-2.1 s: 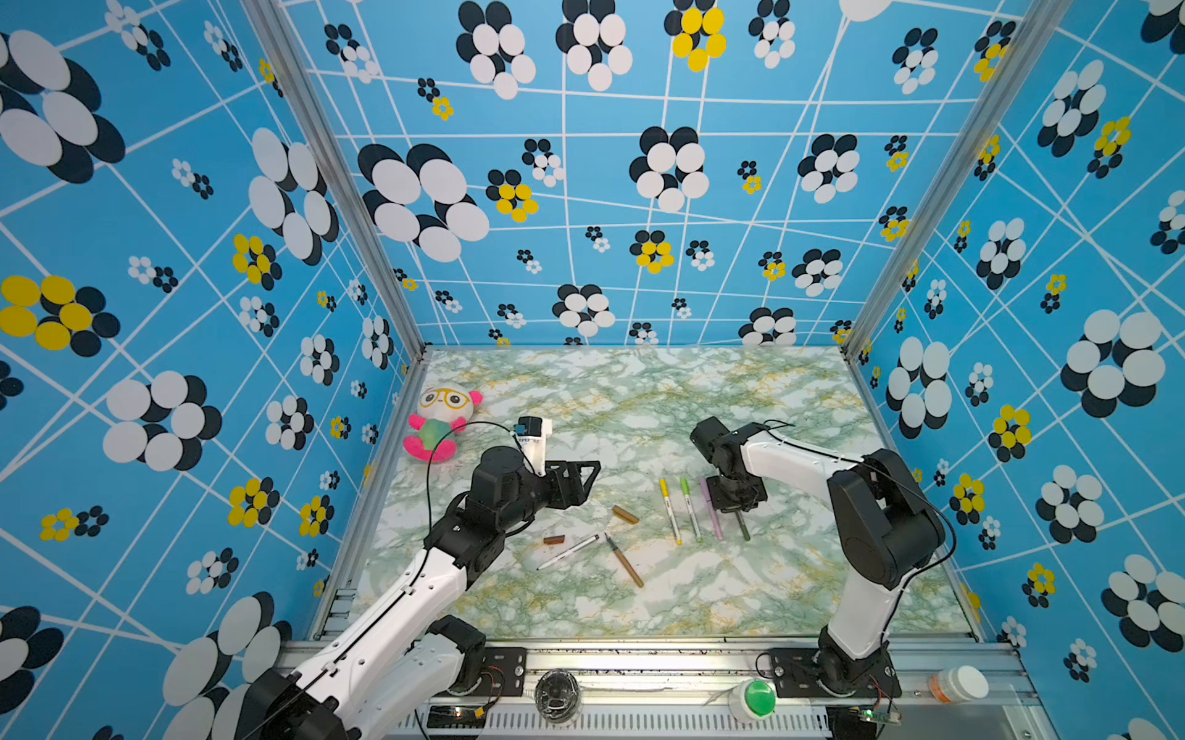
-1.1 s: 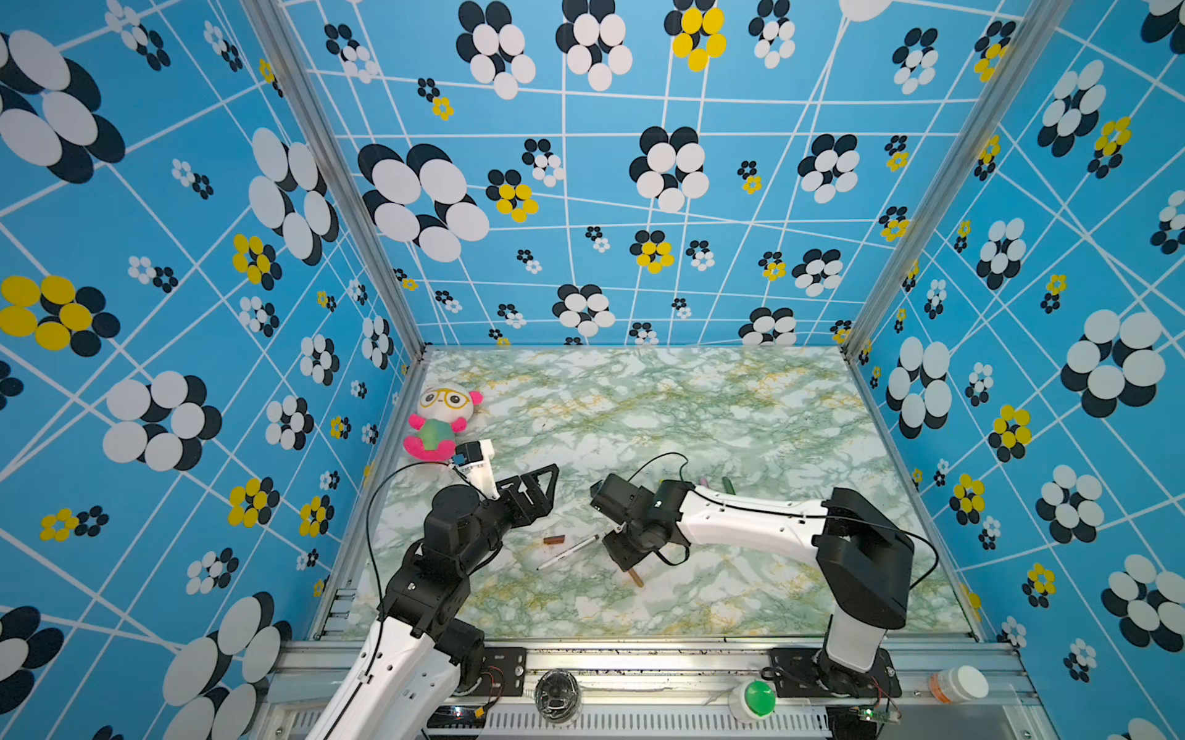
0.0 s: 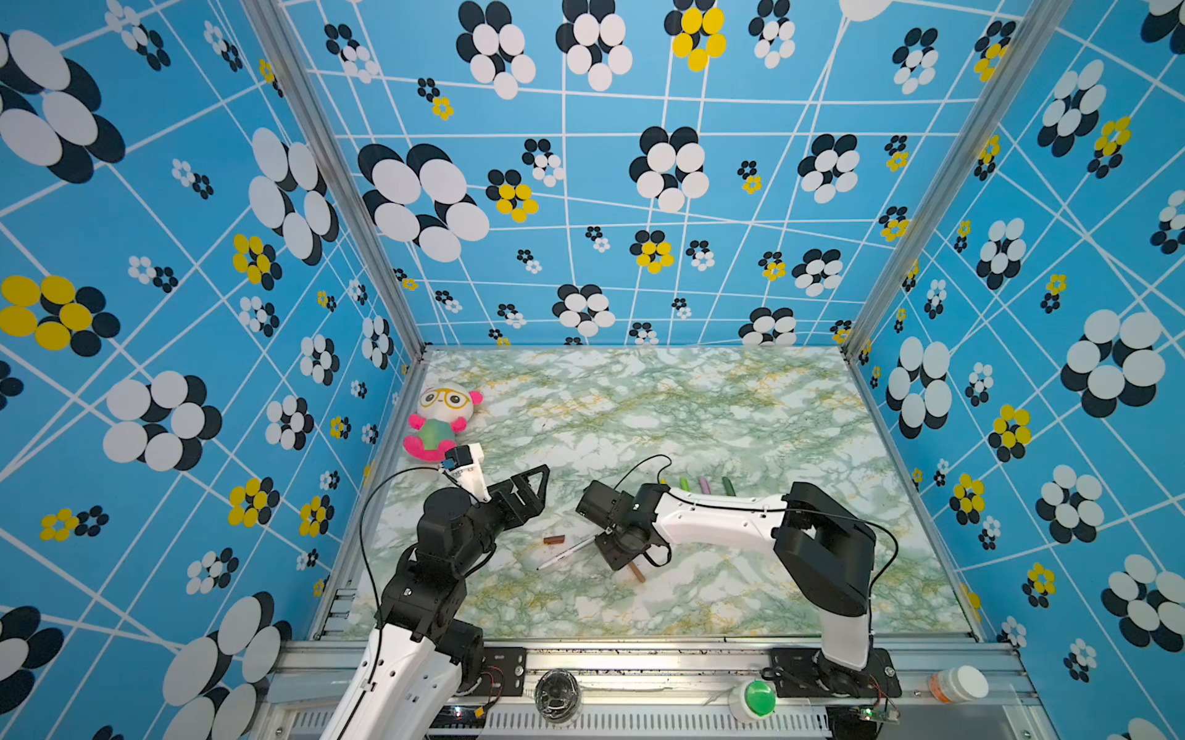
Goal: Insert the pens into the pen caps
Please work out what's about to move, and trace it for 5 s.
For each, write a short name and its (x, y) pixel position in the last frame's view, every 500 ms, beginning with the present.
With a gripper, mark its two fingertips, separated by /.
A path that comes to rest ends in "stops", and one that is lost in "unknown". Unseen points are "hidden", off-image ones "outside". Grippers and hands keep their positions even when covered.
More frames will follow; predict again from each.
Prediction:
brown pen: (626, 557) (641, 442) (611, 442) (600, 447) (580, 452) (553, 455) (535, 457) (528, 459) stops
robot's left gripper: (512, 482)/(547, 469) (567, 471)/(596, 473) (598, 474)/(622, 481) (602, 466)/(616, 469) (605, 464)/(609, 465) (567, 462)/(572, 462) (544, 469)/(548, 468) (536, 471)/(541, 469) stops
robot's right gripper: (617, 547)/(621, 544) (635, 431)/(639, 431) (606, 432)/(609, 433) (595, 443)/(598, 444) (594, 443)/(597, 443) (604, 468)/(622, 467) (597, 527)/(622, 532) (606, 524)/(632, 531) (606, 502)/(632, 508) (612, 509)/(635, 506) (619, 515)/(631, 511)

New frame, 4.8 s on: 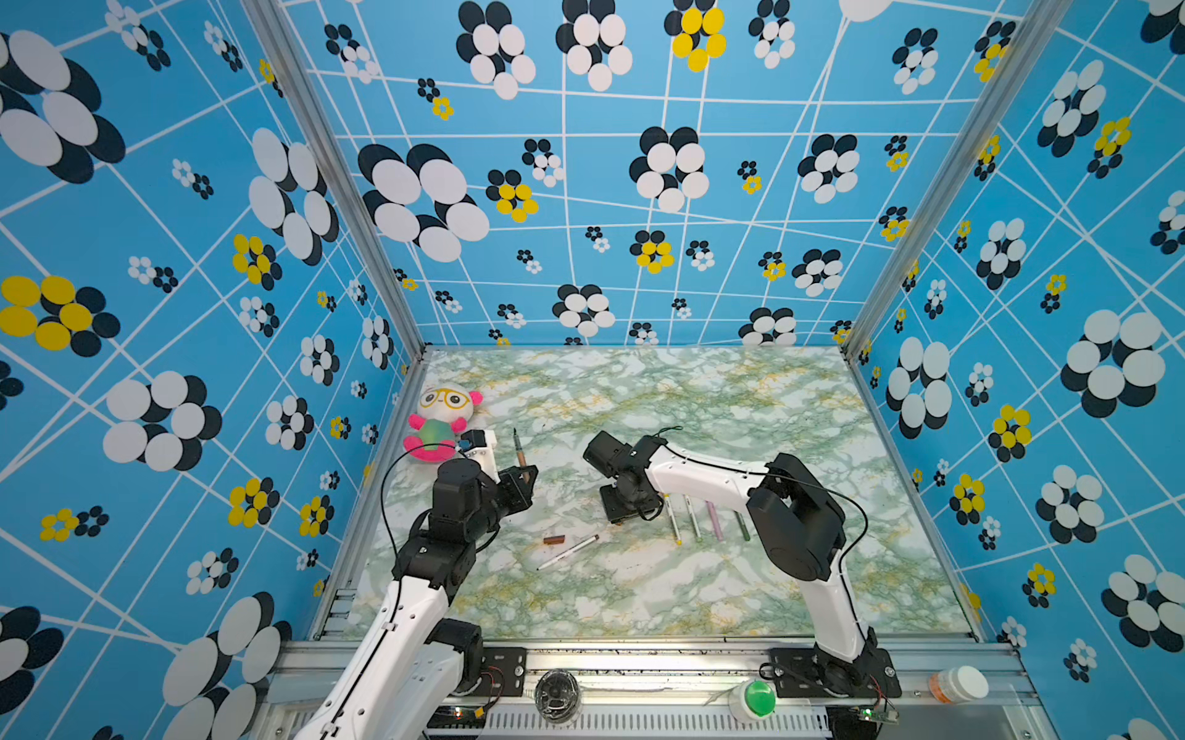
brown pen: (522, 461) (522, 461) (522, 462) (545, 464) (574, 466) (591, 466) stops
tan pen cap: (618, 514) hidden hidden hidden (626, 430) (607, 415) (600, 419) (594, 424) (589, 431) stops
robot's left gripper: (531, 471)/(536, 469) (531, 472)/(536, 470) (531, 474)/(536, 472) (536, 476)/(540, 474) (582, 484)/(586, 484) (598, 484)/(603, 485) (597, 482)/(601, 483) stops
robot's right gripper: (614, 516)/(633, 511) (622, 514)/(628, 512) (623, 513)/(629, 511) (630, 506)/(635, 505) (621, 423)/(625, 425) (603, 408)/(606, 411) (596, 417)/(599, 419) (589, 423)/(592, 426) (585, 436)/(588, 436) (579, 444)/(583, 445) (579, 444)/(583, 445)

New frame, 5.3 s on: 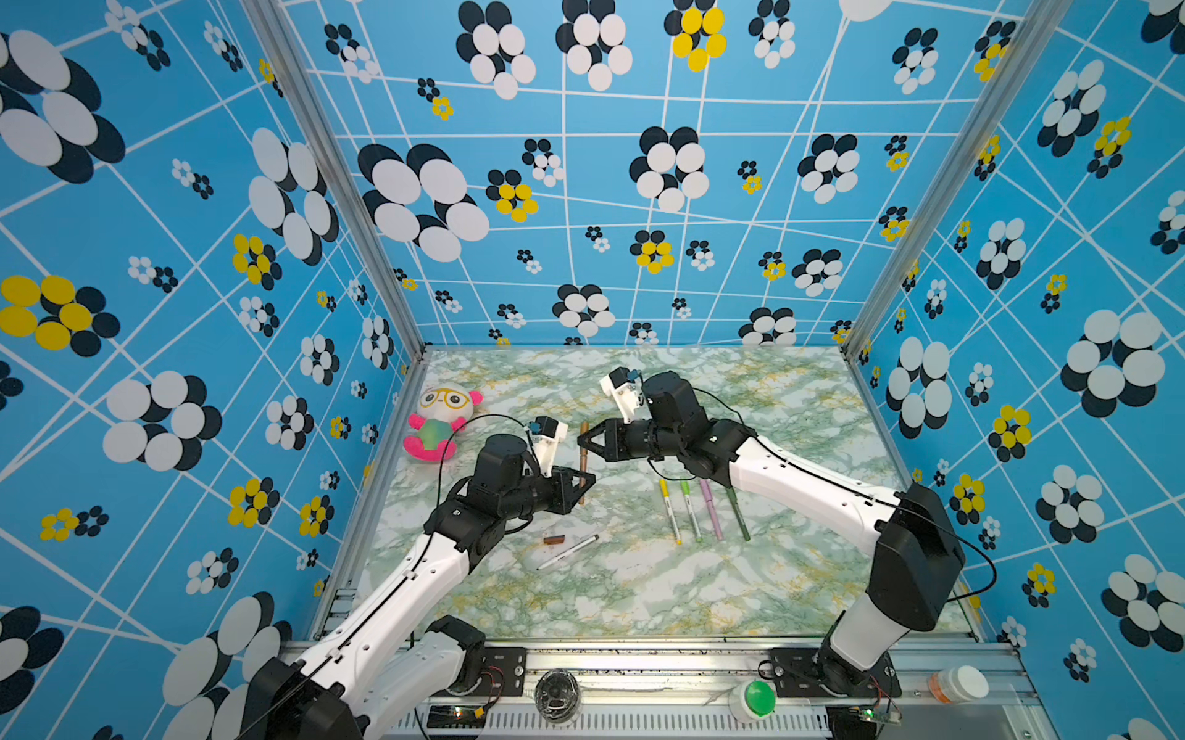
brown pen: (583, 462) (580, 461) (583, 458) (594, 448) (592, 442) (590, 436) (589, 433) (589, 433) (616, 443) (651, 499) (654, 525)
tan pen cap: (585, 435) (585, 433) (589, 430) (601, 419) (598, 412) (594, 405) (592, 401) (591, 401) (616, 410) (644, 459) hidden
robot's left gripper: (589, 476)/(594, 476) (585, 472)/(589, 472) (585, 471)/(590, 472) (602, 459)/(606, 460) (595, 443)/(600, 444) (596, 443)/(600, 444) (597, 444)/(601, 444) (597, 442)/(601, 443) (568, 470)/(595, 476) (539, 468)/(579, 475) (539, 470)/(579, 475)
robot's right gripper: (579, 444)/(582, 444) (581, 440)/(585, 440) (582, 440)/(586, 440) (600, 425)/(606, 426) (609, 434)/(621, 436) (592, 429)/(605, 429) (581, 428)/(591, 428) (582, 426)/(587, 426) (611, 426)/(616, 426) (644, 499)/(649, 498) (646, 517)/(651, 515)

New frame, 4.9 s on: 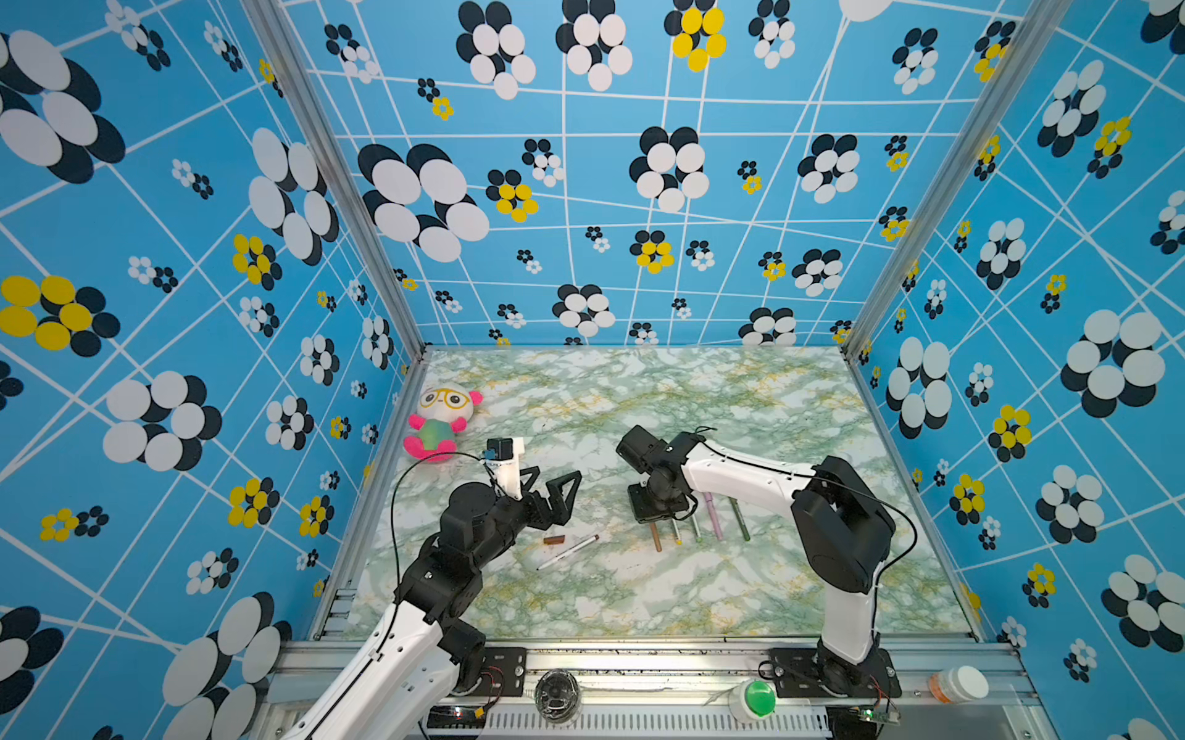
robot's left gripper: (539, 470)/(579, 475) (539, 471)/(579, 476) (538, 470)/(578, 475) (538, 470)/(578, 475) (531, 472)/(572, 474) (477, 487)/(523, 472) (455, 499)/(502, 478) stops
robot's right gripper: (645, 517)/(651, 516) (646, 514)/(651, 513) (647, 515)/(652, 514) (645, 515)/(654, 514) (632, 499)/(646, 495) (581, 528)/(596, 509) (560, 561)/(569, 537) (561, 561)/(568, 540) (564, 558)/(569, 545) stops

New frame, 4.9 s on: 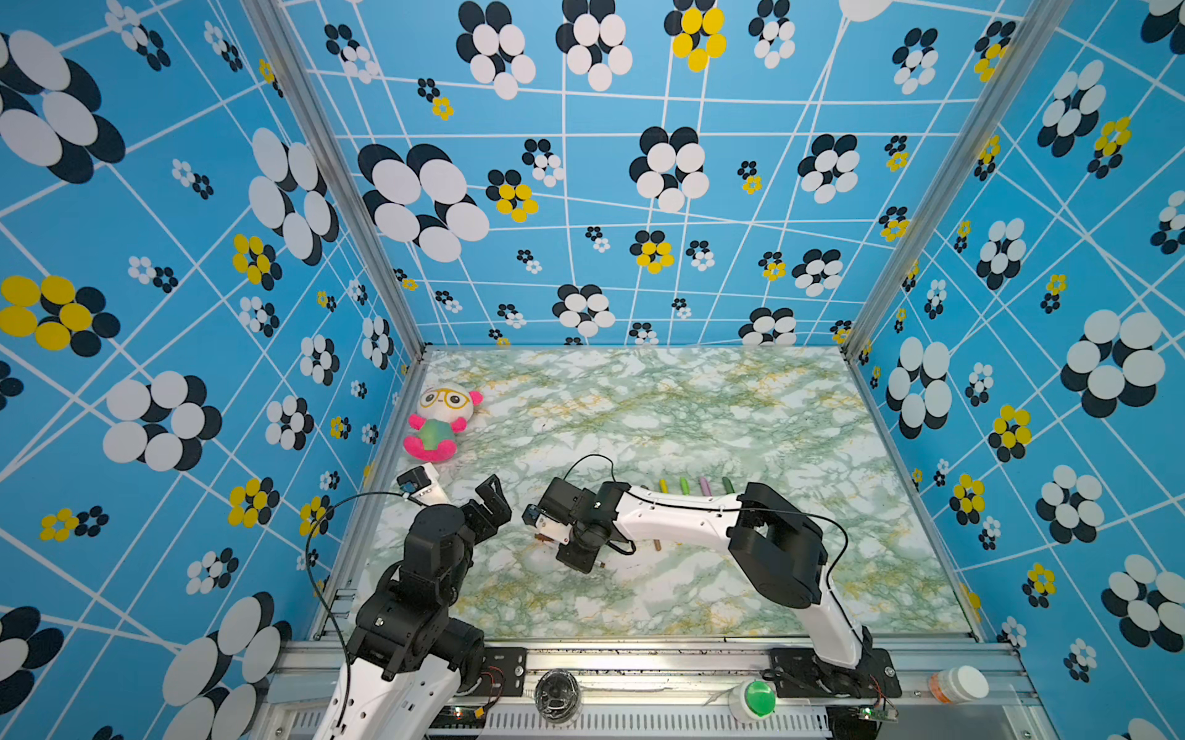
white pen: (576, 551) (585, 553) (598, 516) (604, 459) (595, 439) (588, 428) (583, 429) (577, 431) (541, 440) (480, 453) (459, 457)
robot's left gripper: (450, 503)/(496, 479) (453, 500)/(499, 477) (487, 481)/(530, 467) (553, 458)/(583, 457) (576, 460)/(596, 459) (580, 455)/(598, 453) (585, 451)/(597, 448) (590, 448)/(593, 447) (554, 460)/(558, 459) (476, 474)/(482, 472) (470, 477)/(477, 475)
robot's right gripper: (571, 555)/(573, 551) (580, 555)/(581, 552) (589, 513)/(592, 511) (600, 452)/(603, 452) (595, 427)/(598, 427) (585, 425)/(587, 426) (578, 429)/(580, 429) (578, 431)/(580, 431) (576, 445)/(587, 443) (538, 528)/(554, 519) (520, 547)/(538, 541)

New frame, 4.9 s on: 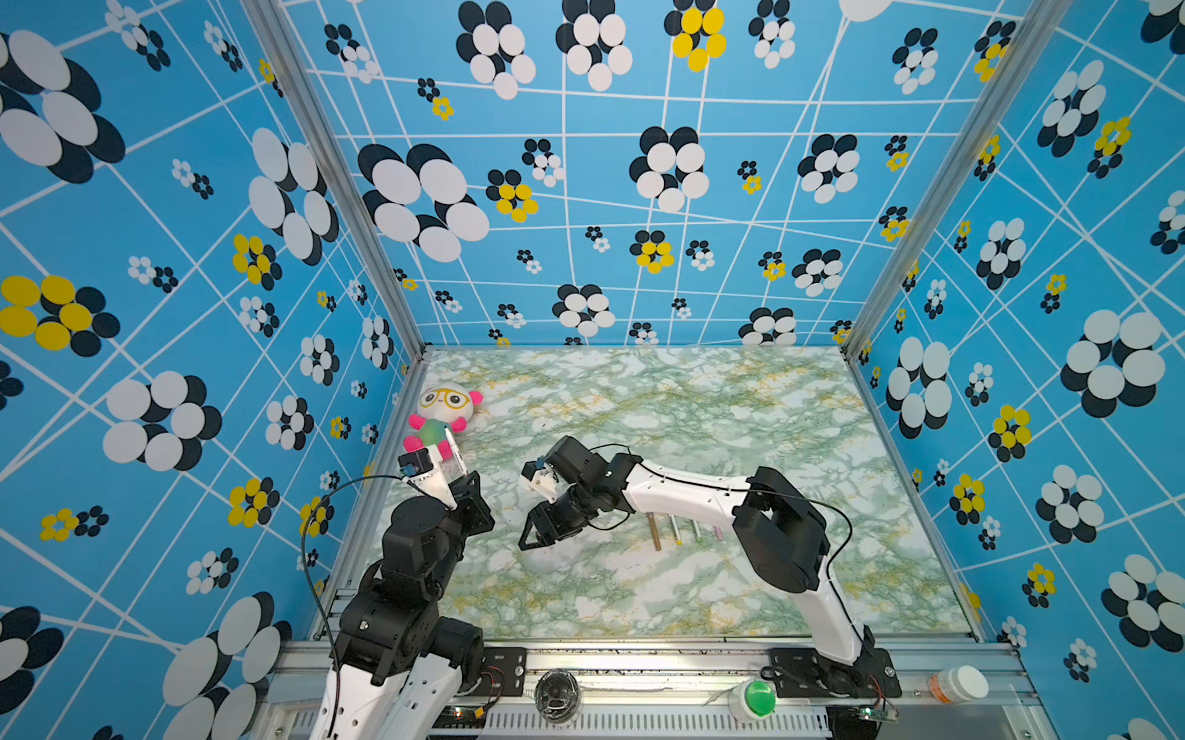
white pen: (459, 457) (459, 457) (459, 457) (459, 457) (459, 457) (459, 457) (470, 457) (515, 455) (567, 457) (582, 457) (582, 456)
small reddish-brown pen cap: hidden hidden hidden (542, 534) (542, 535) hidden hidden (600, 470) (606, 422) (597, 413) (591, 414)
robot's left gripper: (471, 477)/(477, 475) (471, 477)/(477, 475) (471, 476)/(478, 475) (471, 476)/(478, 475) (471, 476)/(478, 475) (471, 476)/(478, 475) (473, 476)/(479, 475) (523, 474)/(529, 473) (580, 478)/(585, 479) stops
robot's right gripper: (521, 546)/(538, 539) (532, 547)/(549, 543) (531, 539)/(550, 535) (529, 526)/(546, 519) (538, 528)/(548, 520) (550, 521)/(553, 517) (555, 519)/(559, 516) (593, 461)/(597, 461) (605, 404)/(608, 405) (590, 401)/(593, 403) (585, 406)/(587, 408)

